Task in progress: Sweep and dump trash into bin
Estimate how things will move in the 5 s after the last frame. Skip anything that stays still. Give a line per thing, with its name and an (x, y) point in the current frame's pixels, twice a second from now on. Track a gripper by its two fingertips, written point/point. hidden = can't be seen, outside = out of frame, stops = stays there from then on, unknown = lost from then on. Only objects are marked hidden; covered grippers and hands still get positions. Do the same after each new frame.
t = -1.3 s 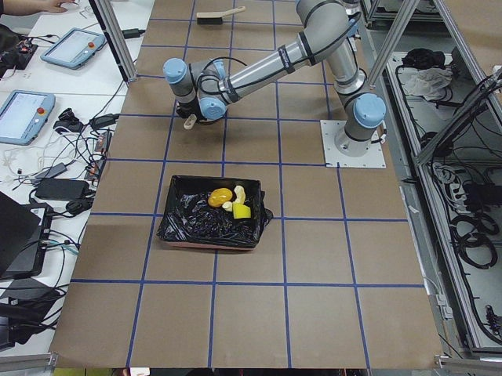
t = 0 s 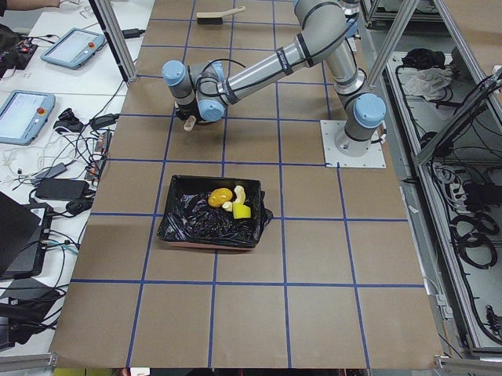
robot's left gripper: (196, 123)/(198, 123) (189, 123)/(204, 123) (183, 116)/(202, 116) (176, 94)/(199, 94) (184, 73)/(206, 68) (195, 64)/(213, 54) (219, 55)/(230, 41) (238, 51)/(245, 36) (240, 55)/(246, 40) (235, 62)/(238, 46) (230, 64)/(230, 47)

